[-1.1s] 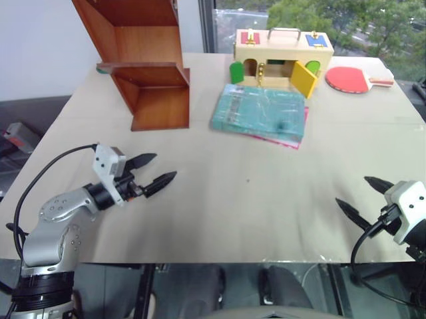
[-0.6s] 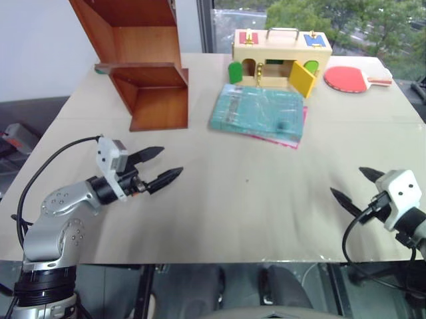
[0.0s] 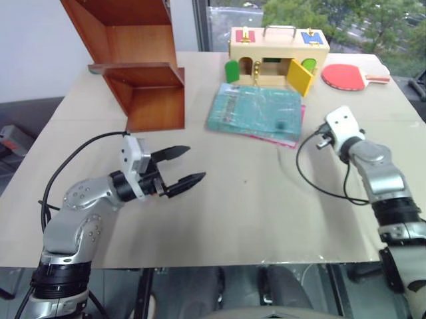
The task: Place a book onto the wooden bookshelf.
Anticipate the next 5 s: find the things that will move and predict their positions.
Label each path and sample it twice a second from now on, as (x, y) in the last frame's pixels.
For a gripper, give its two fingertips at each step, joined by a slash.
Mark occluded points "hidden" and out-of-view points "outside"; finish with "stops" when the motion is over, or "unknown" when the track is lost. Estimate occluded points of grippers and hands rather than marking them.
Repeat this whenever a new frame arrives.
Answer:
teal plastic-wrapped book: (256, 112) (250, 111) (247, 111) (248, 110) (249, 109) (250, 108) (249, 110) (262, 104) (294, 53) (219, 53) (158, 53)
left gripper: (190, 148)/(206, 173) (189, 153)/(206, 176) (189, 153)/(207, 173) (200, 143)/(215, 158) (227, 124)/(231, 139) (248, 109)/(243, 123) (244, 115)/(241, 125) (242, 114)/(242, 124) (245, 65)/(252, 76) (191, 57)/(195, 65) (148, 50)/(150, 57)
right gripper: (315, 132)/(328, 123) (292, 132)/(298, 128) (283, 140)/(291, 133) (281, 150)/(294, 138) (283, 155)/(305, 136) (286, 161)/(315, 135) (293, 170)/(322, 143) (300, 169)/(329, 143) (309, 161)/(341, 135) (301, 139)/(333, 109) (294, 120)/(326, 86)

